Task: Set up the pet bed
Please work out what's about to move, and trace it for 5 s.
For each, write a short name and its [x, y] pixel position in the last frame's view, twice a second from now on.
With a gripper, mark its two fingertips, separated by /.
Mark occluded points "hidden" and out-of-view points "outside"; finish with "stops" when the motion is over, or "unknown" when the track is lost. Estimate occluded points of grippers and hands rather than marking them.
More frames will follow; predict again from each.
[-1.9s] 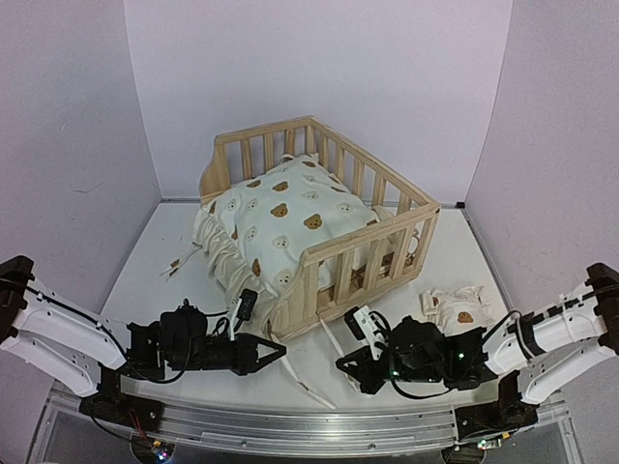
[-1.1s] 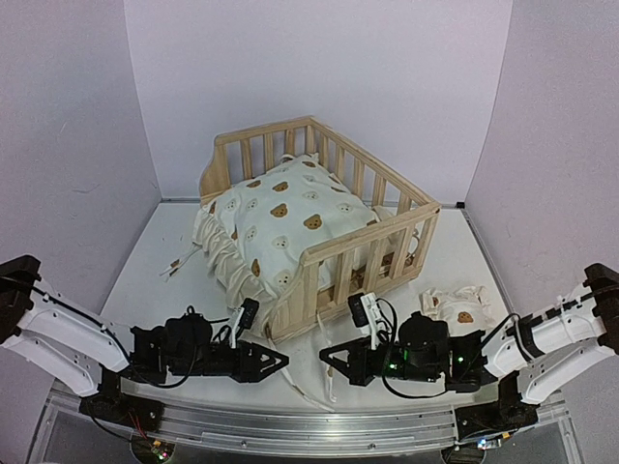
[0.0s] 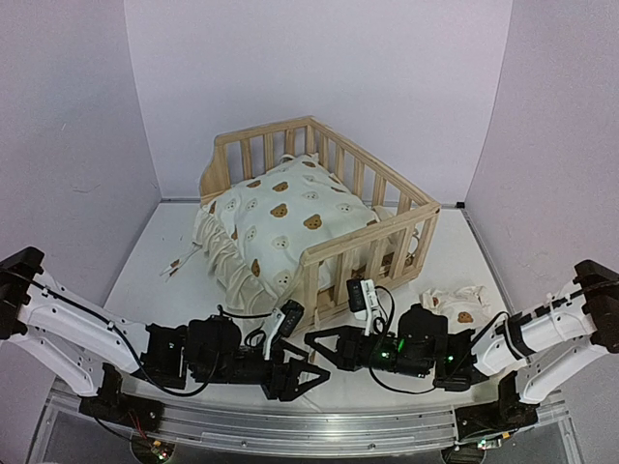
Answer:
robot's left gripper: [313, 359]/[328, 375] [308, 358]/[308, 359] [289, 354]/[289, 354] [279, 350]/[279, 350] [278, 359]/[278, 359] [287, 365]/[287, 365] [284, 356]/[284, 356] [289, 356]/[289, 356] [287, 353]/[287, 353] [279, 354]/[279, 354] [278, 353]/[278, 353]
robot's right gripper: [306, 338]/[306, 338] [308, 343]/[321, 340] [300, 405]/[316, 384] [290, 397]/[300, 385] [305, 384]/[305, 384] [302, 343]/[303, 342] [312, 336]/[312, 335] [301, 309]/[301, 308] [284, 304]/[284, 304] [271, 316]/[271, 315] [263, 330]/[263, 330]

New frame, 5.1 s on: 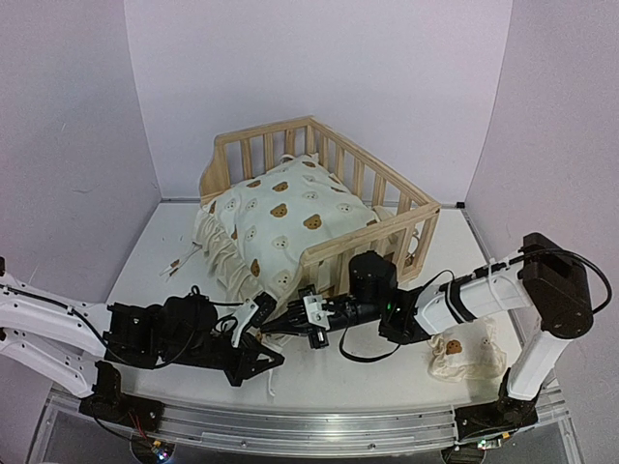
robot's left gripper: [282, 360]/[282, 360] [284, 363]/[284, 363] [283, 362]/[283, 363] [280, 353]/[280, 353] [269, 343]/[269, 343] [273, 323]/[273, 323] [271, 324]/[271, 324] [271, 324]/[271, 324] [271, 322]/[271, 322] [249, 348]/[249, 348] [243, 347]/[243, 347]
robot's right gripper: [262, 329]/[262, 329] [258, 330]/[258, 330] [252, 328]/[252, 327] [257, 320]/[257, 320] [278, 315]/[278, 314] [282, 323]/[286, 316] [300, 327]/[323, 306] [295, 340]/[318, 323] [296, 319]/[302, 316] [302, 333]/[302, 333] [331, 336]/[331, 336]

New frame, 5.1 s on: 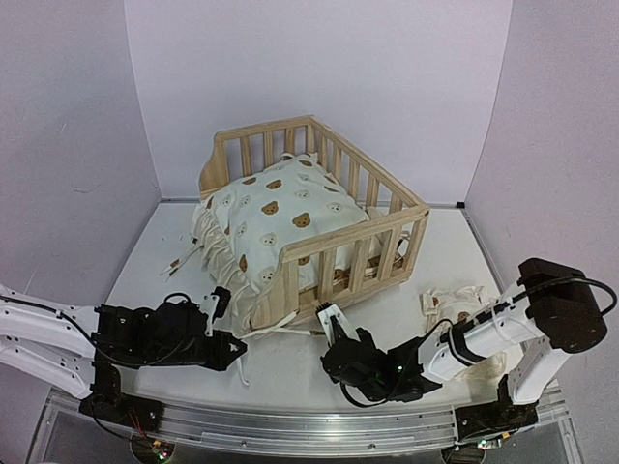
wooden slatted pet bed frame: [312, 226] [312, 226] [312, 226] [312, 226] [312, 226] [312, 226] [303, 227] [277, 230] [259, 232] stops
large bear-print cushion with ties: [281, 233] [281, 233] [281, 233] [281, 233] [281, 233] [281, 233] [276, 234] [261, 236] [251, 238] stops
robot's left gripper: [243, 348]/[243, 348] [243, 344]/[243, 344] [239, 341]/[239, 341] [239, 342]/[239, 342] [192, 333]/[222, 327] [223, 207]/[255, 201] [279, 187]/[308, 188] [294, 187]/[316, 191] [286, 183]/[307, 183] [289, 195]/[306, 195] [295, 202]/[313, 203]
robot's right gripper: [332, 336]/[332, 336] [340, 324]/[341, 324] [339, 310]/[339, 310] [339, 319]/[339, 319] [374, 345]/[407, 327] [427, 215]/[464, 211] [387, 205]/[404, 204] [351, 229]/[371, 232] [337, 215]/[364, 221] [382, 277]/[392, 281] [355, 291]/[358, 293]

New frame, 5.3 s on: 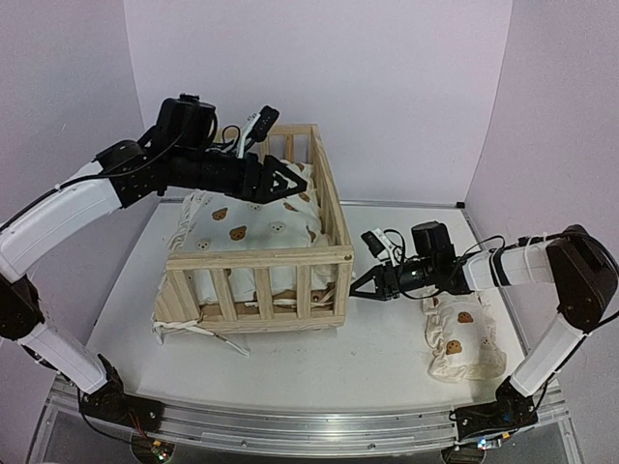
wooden slatted pet bed frame: [259, 232] [259, 232] [259, 232] [259, 232] [259, 232] [253, 232] [245, 231] [242, 231] [239, 230] stops
large bear-print cushion with ties: [251, 238] [251, 238] [251, 238] [251, 238] [251, 238] [247, 237] [242, 235] [240, 234] stops
robot's left gripper: [290, 187]/[307, 188] [301, 245]/[314, 257] [309, 311]/[321, 343] [308, 304]/[323, 323] [318, 301]/[328, 311] [317, 293]/[330, 303] [291, 296]/[311, 310] [284, 299]/[300, 312] [288, 301]/[299, 313] [288, 303]/[288, 303] [278, 315]/[278, 315]
robot's right gripper: [348, 291]/[349, 292] [341, 286]/[341, 286] [328, 276]/[328, 276] [322, 276]/[322, 277] [322, 277]/[322, 277] [324, 272]/[324, 273] [311, 283]/[311, 283] [300, 282]/[300, 282] [299, 282]/[300, 282] [300, 279]/[302, 283] [328, 302]/[335, 303]

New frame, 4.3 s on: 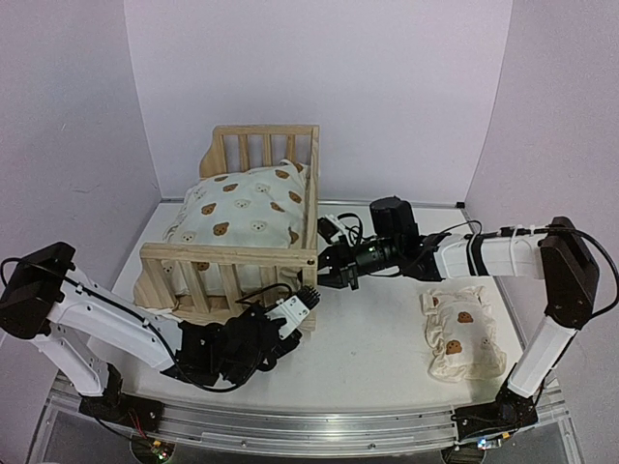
large bear-print cushion with ties: [237, 233] [236, 233] [236, 234] [236, 236] [236, 239] [237, 242] [239, 245] [241, 249] stops
robot's left gripper: [292, 303]/[293, 303] [282, 311]/[282, 311] [276, 320]/[276, 320] [271, 337]/[271, 337] [277, 362]/[277, 362] [286, 382]/[286, 382] [287, 383]/[287, 383] [283, 390]/[283, 390] [281, 387]/[281, 387] [278, 370]/[278, 370] [274, 347]/[274, 347]
robot's right gripper: [299, 279]/[299, 280] [327, 296]/[334, 302] [314, 290]/[323, 287] [317, 293]/[317, 293] [335, 321]/[335, 321] [334, 335]/[334, 335] [346, 341]/[347, 341] [363, 358]/[378, 345] [335, 330]/[344, 314] [349, 344]/[350, 343] [402, 273]/[404, 272]

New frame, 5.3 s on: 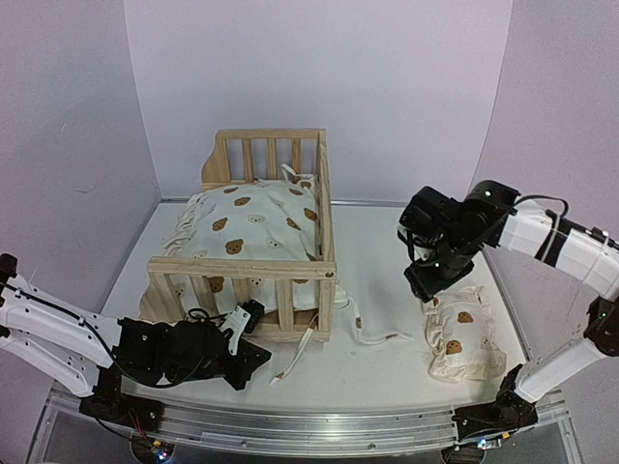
wooden slatted pet bed frame: [247, 238] [241, 235] [235, 232] [231, 223] stops
large bear-print cushion with ties: [249, 248] [243, 245] [236, 240] [232, 233] stops
robot's left gripper: [268, 354]/[268, 354] [265, 324]/[282, 336] [259, 323]/[285, 343] [248, 335]/[277, 347] [258, 333]/[278, 341] [271, 331]/[277, 334] [298, 353]/[298, 353] [305, 374]/[305, 374] [303, 375]/[303, 375] [300, 376]/[300, 376] [299, 381]/[299, 381]
robot's right gripper: [415, 293]/[440, 277] [347, 321]/[357, 308] [297, 298]/[303, 293] [328, 306]/[351, 290] [339, 334]/[355, 320] [325, 322]/[338, 311] [331, 309]/[331, 309] [310, 297]/[310, 298] [300, 275]/[300, 275] [290, 272]/[290, 272] [283, 295]/[283, 296]

